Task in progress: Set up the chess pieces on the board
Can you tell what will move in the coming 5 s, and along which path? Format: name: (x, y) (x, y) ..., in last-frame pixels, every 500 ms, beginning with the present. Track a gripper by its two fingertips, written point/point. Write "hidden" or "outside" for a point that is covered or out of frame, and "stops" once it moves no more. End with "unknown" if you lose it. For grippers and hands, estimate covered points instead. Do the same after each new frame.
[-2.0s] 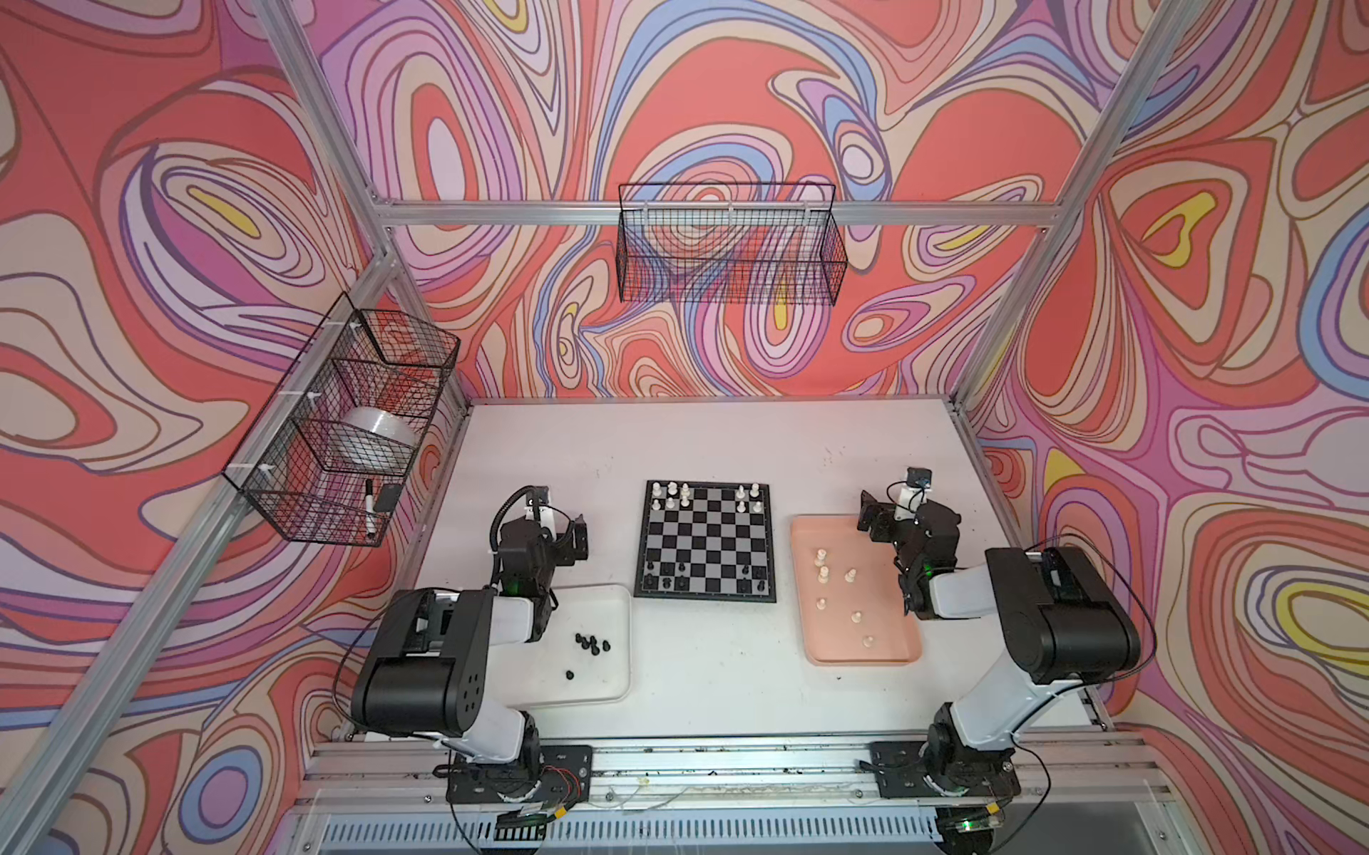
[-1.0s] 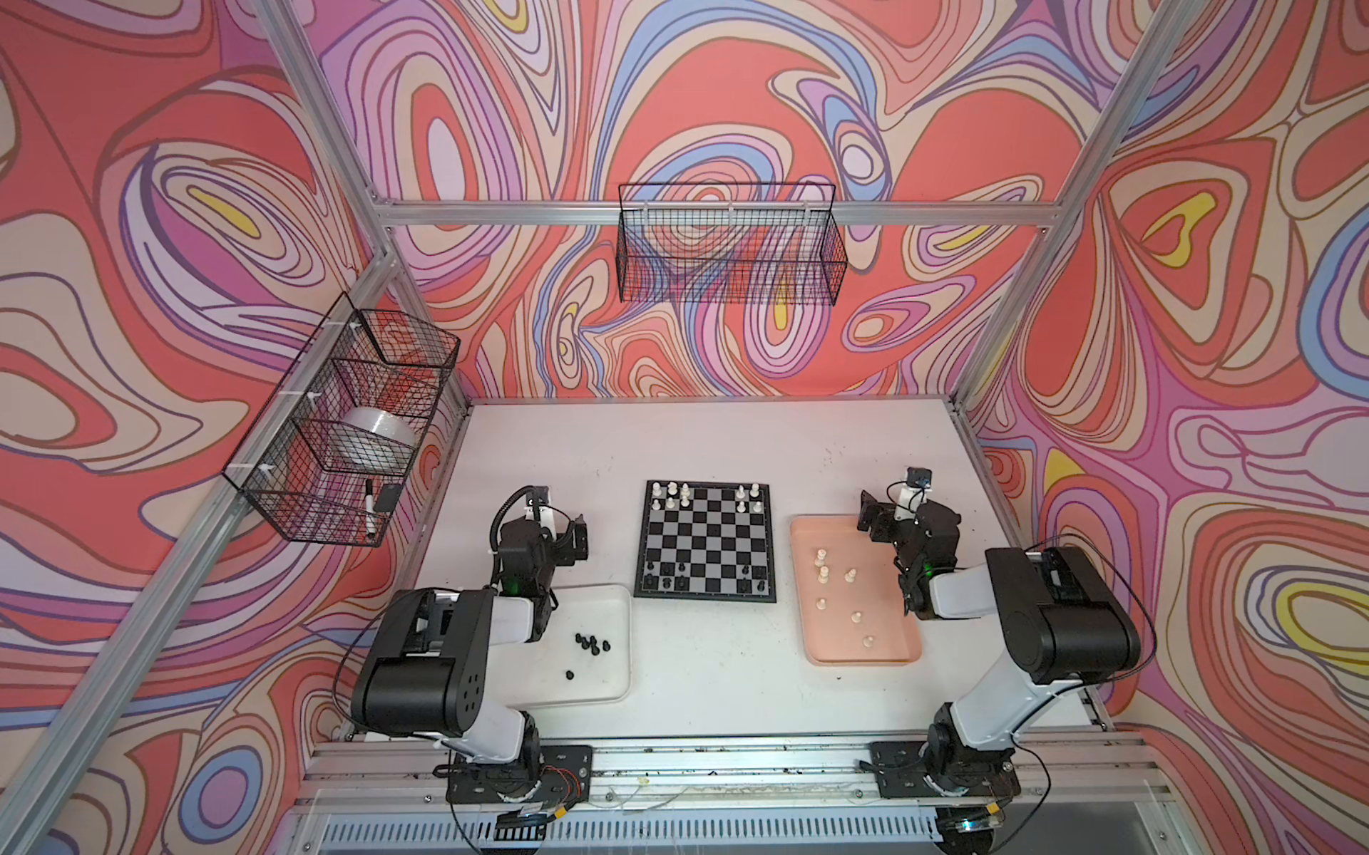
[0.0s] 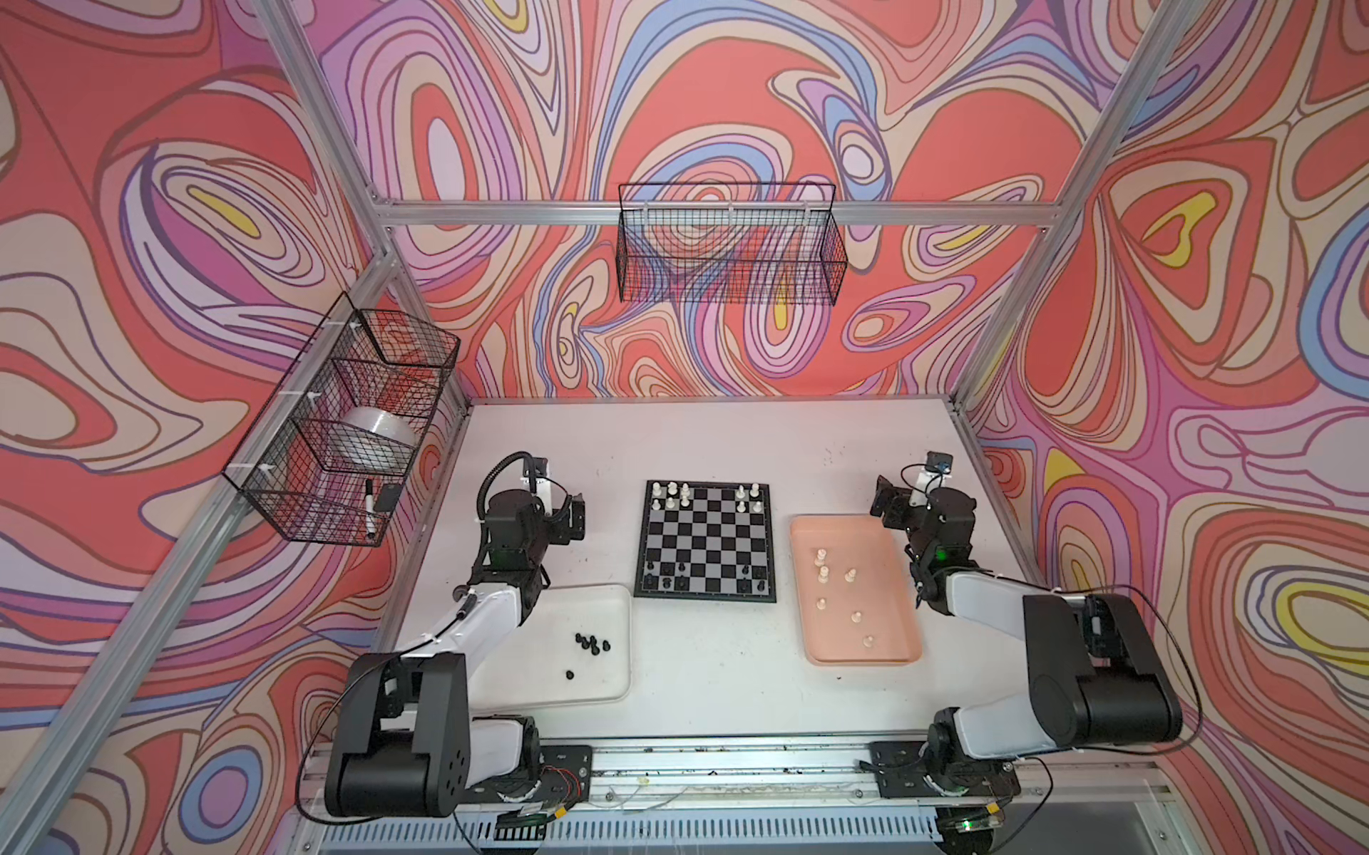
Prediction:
robot's left gripper: (525, 493)/(579, 496) (519, 480)/(576, 491) (536, 491)/(588, 508) (537, 501)/(589, 518) stops
robot's right gripper: (878, 478)/(929, 485) (890, 455)/(936, 468) (842, 513)/(882, 518) (830, 538)/(861, 539) (818, 549)/(844, 548) (811, 551)/(831, 549) (813, 551)/(827, 549) (813, 556)/(823, 554) (816, 556)/(822, 555) (818, 557)/(823, 556) (819, 542)/(823, 541)

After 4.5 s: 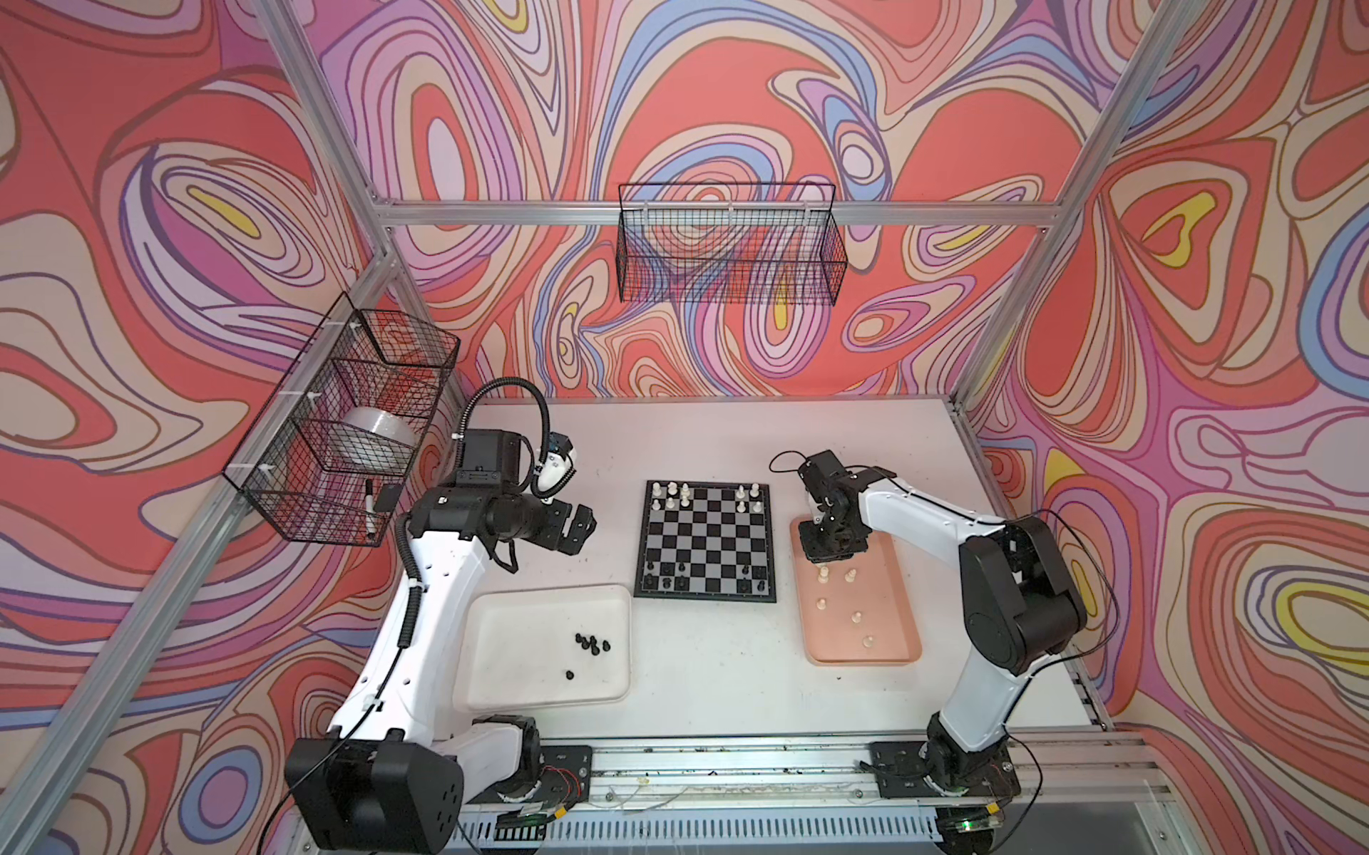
robot's right gripper: (818, 557)/(823, 556) (819, 542)/(823, 541) (804, 503)/(808, 502) (758, 486)/(762, 484) (726, 485)/(730, 484) (710, 487)/(713, 485) (702, 483)/(706, 482) stops

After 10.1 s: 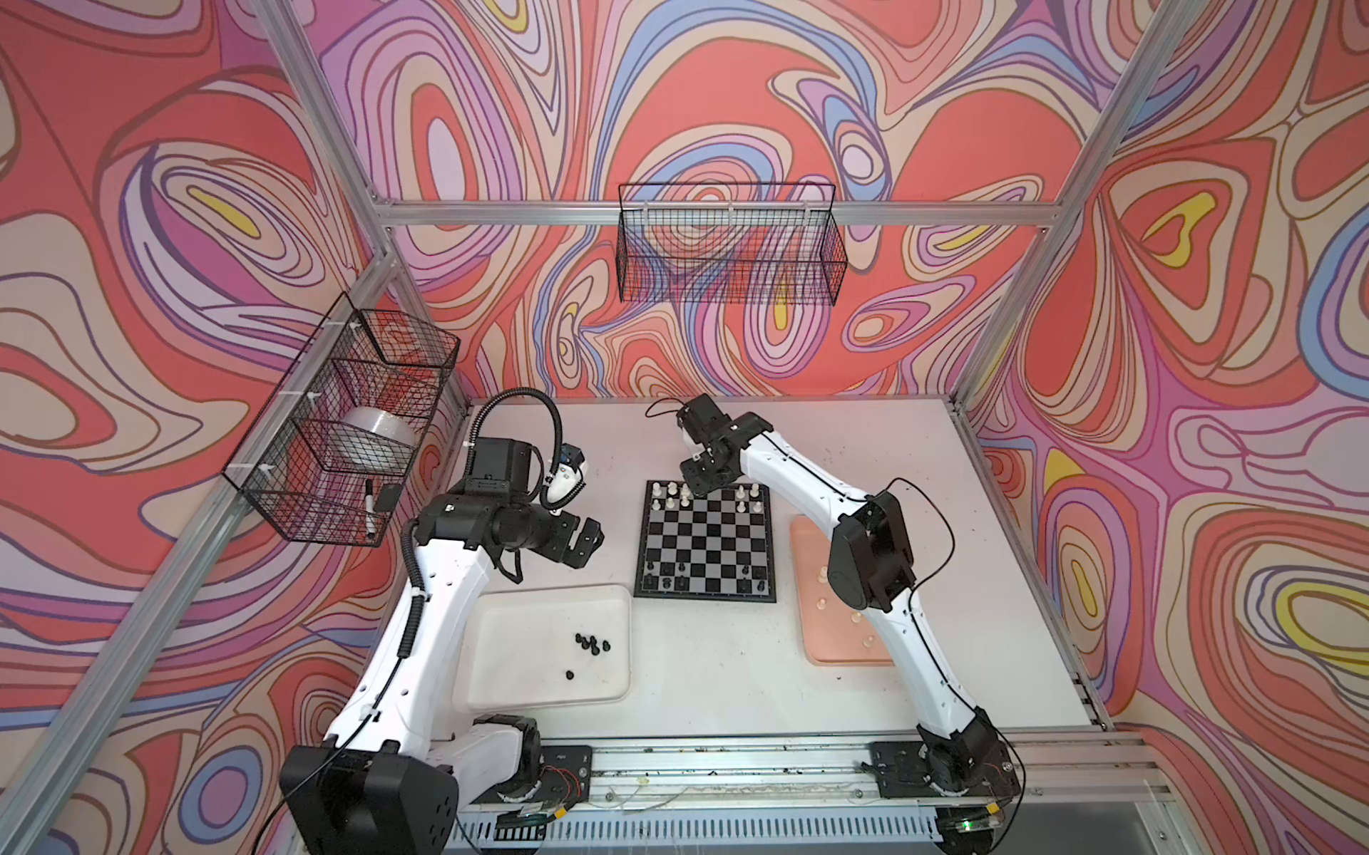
robot's left gripper: (550, 517)/(601, 540) (550, 518)/(600, 541) (571, 524)/(616, 554) stops
robot's right gripper: (695, 484)/(708, 478) (703, 462)/(717, 457) (810, 520)/(824, 518) (822, 558)/(837, 557) (820, 568)/(836, 567) (817, 571)/(832, 570) (817, 575)/(829, 574) (819, 574)/(827, 574) (821, 574)/(826, 573) (810, 545)/(815, 545) (775, 510)/(779, 509)

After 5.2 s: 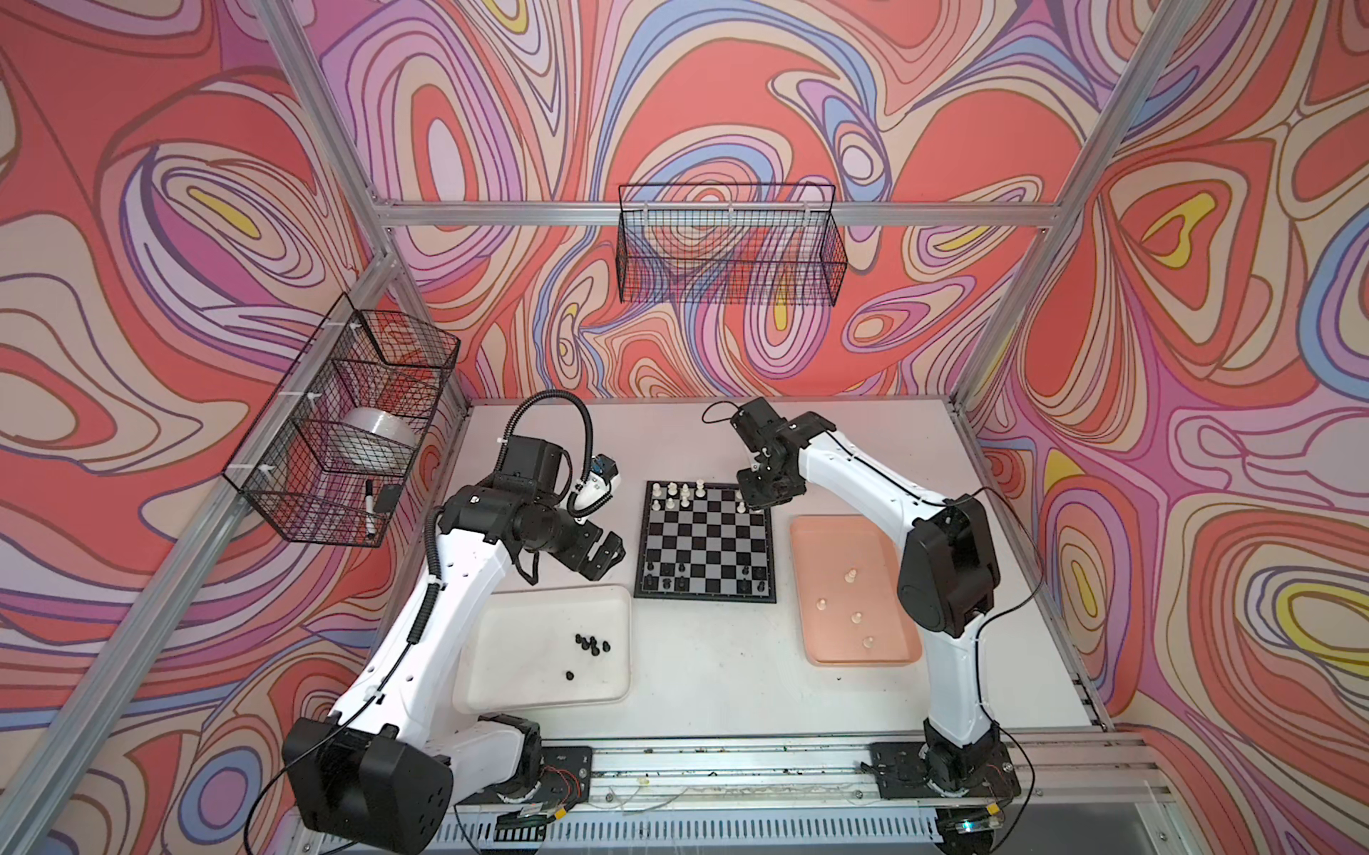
robot's right gripper: (760, 500)/(764, 499) (730, 491)/(734, 490) (719, 491)/(723, 489) (714, 493)/(719, 492) stops

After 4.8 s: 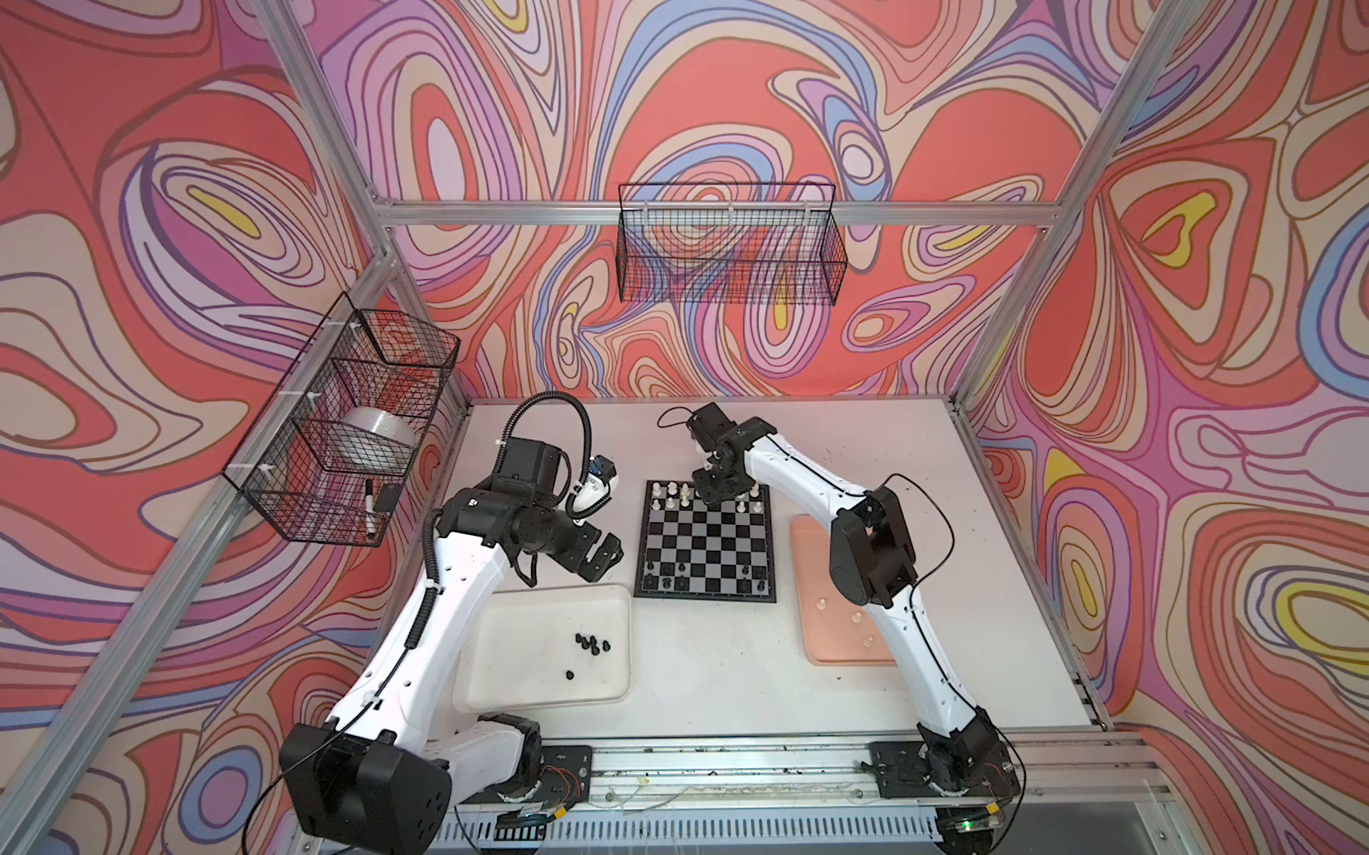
robot's right gripper: (708, 497)/(723, 491) (709, 498)/(724, 492) (711, 504)/(727, 498) (712, 503)/(728, 496) (717, 501)/(728, 496) (747, 496)/(758, 492) (836, 538)/(857, 538) (850, 554)/(870, 556) (849, 569)/(865, 571) stops

